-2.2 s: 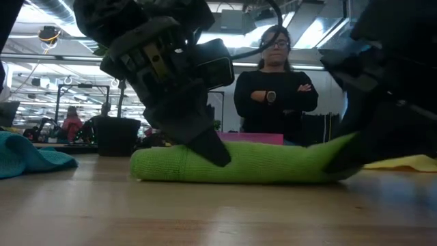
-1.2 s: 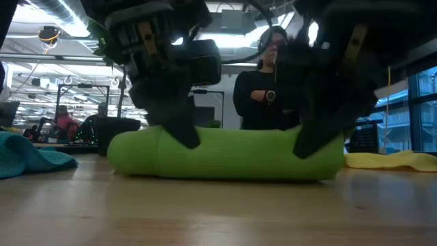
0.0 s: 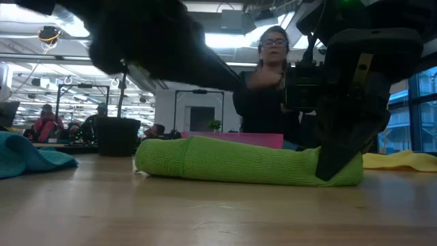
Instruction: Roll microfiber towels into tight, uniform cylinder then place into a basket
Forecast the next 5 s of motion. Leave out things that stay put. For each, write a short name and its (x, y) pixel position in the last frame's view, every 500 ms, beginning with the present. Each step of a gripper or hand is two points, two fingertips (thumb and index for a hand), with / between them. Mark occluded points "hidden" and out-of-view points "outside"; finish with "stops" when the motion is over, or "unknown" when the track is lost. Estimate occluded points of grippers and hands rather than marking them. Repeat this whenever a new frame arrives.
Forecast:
green microfiber towel: (249, 162) (248, 165) (249, 164) (249, 162) (248, 163) (242, 165) (242, 163) (242, 163) (244, 163) (246, 163) (233, 160)
left gripper: (242, 90)/(244, 86) (238, 154)/(234, 151) (232, 165)/(227, 162) (232, 165)/(227, 162) (231, 164)/(226, 160) (223, 155)/(223, 150) (199, 152)/(213, 138) (202, 170)/(217, 147) (201, 176)/(209, 154) (203, 174)/(207, 155) (196, 167)/(198, 151)
right gripper: (322, 180)/(320, 163) (322, 180)/(320, 163) (328, 161)/(324, 145) (312, 129)/(308, 124) (294, 150)/(290, 144) (290, 166)/(284, 161) (292, 167)/(285, 161) (292, 167)/(285, 161) (292, 167)/(285, 161) (300, 153)/(293, 149) (304, 137)/(294, 135)
hand on the left: (274, 72)/(282, 76) (277, 73)/(285, 77) (258, 77)/(268, 82) (240, 59)/(237, 51) (262, 64)/(262, 56) outside outside outside outside (300, 87)/(308, 85) outside
hand on the right: outside (268, 74)/(262, 77) outside (313, 61)/(314, 52) (296, 67)/(294, 62) (260, 81)/(255, 84) (257, 93)/(253, 97) stops

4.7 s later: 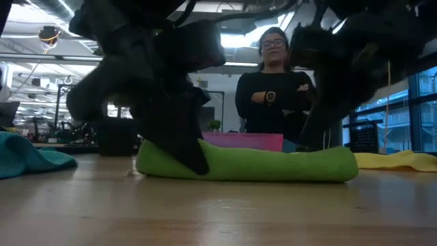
green microfiber towel: (247, 163) (224, 158) (202, 153) (191, 153) (183, 155) (174, 156) (176, 159) (178, 162) stops
left gripper: (204, 174)/(207, 154) (191, 163)/(191, 149) (178, 152)/(176, 143) (170, 150)/(167, 142) (164, 151)/(161, 142) (157, 152)/(154, 143) (146, 159)/(159, 143) (135, 165)/(163, 142) (136, 167)/(171, 142) (157, 162)/(184, 142) (177, 157)/(197, 142)
right gripper: (303, 146)/(298, 143) (305, 131)/(291, 129) (307, 116)/(284, 116) (297, 127)/(278, 123) (285, 145)/(273, 134) (272, 163)/(267, 146) (273, 166)/(268, 153) (274, 169)/(270, 161) (274, 171)/(269, 165) (272, 170)/(267, 165) (269, 170)/(265, 165)

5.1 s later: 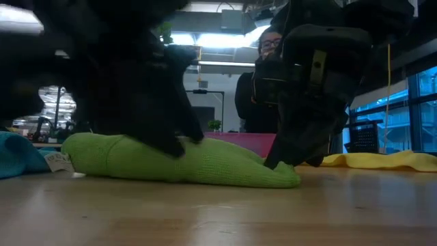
green microfiber towel: (180, 161) (180, 162) (183, 164) (188, 161) (190, 159) (191, 159) (194, 159) (197, 159) stops
left gripper: (181, 156)/(200, 141) (169, 165)/(194, 147) (167, 176)/(192, 152) (181, 180)/(193, 157) (189, 176)/(194, 158) (193, 175)/(198, 157) (198, 175)/(202, 157) stops
right gripper: (269, 169)/(264, 165) (269, 169)/(264, 165) (269, 169)/(264, 165) (282, 156)/(277, 150) (290, 141)/(275, 128) (282, 159)/(265, 131) (277, 179)/(263, 140) (282, 177)/(265, 139) (290, 180)/(270, 140) (297, 182)/(276, 141) (293, 179)/(284, 143)
hand on the left: outside outside outside outside (274, 97)/(282, 100) (241, 88)/(241, 88) (208, 90)/(203, 92) (210, 107)/(207, 115) outside outside outside
hand on the right: outside outside outside (255, 94)/(251, 98) (261, 86)/(255, 91) outside outside (264, 101)/(259, 111) (253, 102)/(252, 112) (241, 104)/(245, 112) (226, 101)/(231, 110)

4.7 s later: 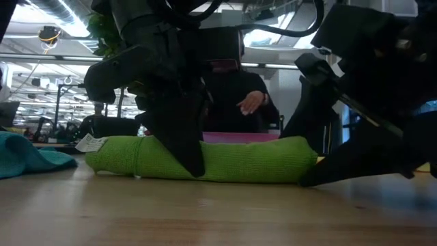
green microfiber towel: (201, 160) (197, 160) (192, 160) (189, 159) (199, 158) (211, 140) (225, 81) (237, 79) (238, 115) (237, 129) (232, 134)
left gripper: (200, 176)/(203, 157) (200, 177)/(204, 158) (172, 175)/(182, 156) (137, 173)/(154, 155) (110, 171)/(131, 154) (135, 142)/(143, 131) (174, 79)/(178, 72) (198, 78)/(201, 74) (203, 114)/(207, 110) (204, 132)/(207, 128) (195, 134)/(199, 130)
right gripper: (300, 183)/(279, 141) (288, 176)/(288, 144) (283, 175)/(289, 146) (281, 176)/(290, 147) (288, 178)/(296, 148) (289, 158)/(295, 134) (277, 87)/(281, 78) (271, 79)/(274, 73) (267, 114)/(269, 108) (271, 133)/(272, 128) (267, 134)/(268, 129)
hand on the left: outside outside outside (178, 99)/(166, 96) (190, 91)/(183, 90) (215, 65)/(220, 56) (217, 60)/(218, 54) (215, 85)/(214, 87) (238, 96)/(244, 102) (249, 116)/(257, 121) (249, 120)/(256, 123)
hand on the right: (237, 105)/(242, 113) (218, 99)/(223, 108) (227, 102)/(232, 112) (241, 104)/(245, 116) (248, 99)/(246, 109) (242, 114)/(245, 122) (245, 114)/(248, 122) (244, 108)/(246, 115) outside (265, 115)/(261, 120) (268, 118)/(263, 121)

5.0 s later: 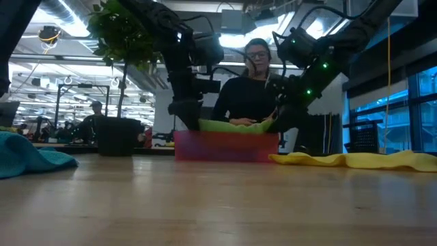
yellow microfiber towel: (363, 161) (363, 161) (363, 161) (363, 161) (363, 161) (363, 161) (363, 161) (363, 161) (359, 161) (336, 151) (318, 143)
left gripper: (195, 134)/(199, 130) (184, 114)/(187, 109) (183, 31)/(186, 26) (177, 30)/(179, 20) (171, 29)/(171, 15) (168, 26)/(168, 13) (167, 22)/(166, 13) (166, 18)/(165, 12) (165, 14)/(164, 10) (165, 14)/(165, 10) (186, 29)/(184, 13)
right gripper: (267, 134)/(268, 129) (269, 118)/(266, 115) (283, 50)/(279, 46) (295, 77)/(292, 73) (307, 104)/(305, 99) (302, 124)/(300, 117) (293, 143)/(291, 132) (283, 161)/(281, 147) (281, 165)/(281, 155) (267, 126)/(267, 120) (256, 96)/(255, 92)

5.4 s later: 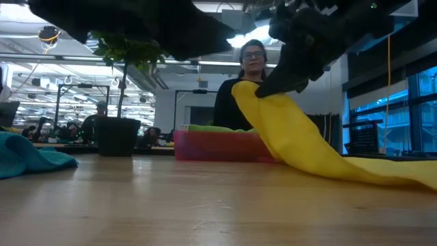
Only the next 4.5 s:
yellow microfiber towel: (318, 143) (318, 143) (320, 143) (319, 143) (320, 145) (315, 149) (313, 150) (313, 150) (313, 152) (313, 135)
left gripper: (231, 49)/(235, 32) (242, 82)/(240, 74) (243, 90)/(243, 85) (241, 91)/(243, 86) (255, 82)/(257, 77) (247, 81)/(250, 76) (244, 80)/(247, 76) (244, 81)/(247, 77) (243, 82)/(246, 78) (239, 59)/(242, 55)
right gripper: (257, 97)/(256, 92) (259, 96)/(258, 91) (265, 96)/(263, 90) (266, 97)/(264, 91) (283, 103)/(281, 97) outside outside outside outside outside

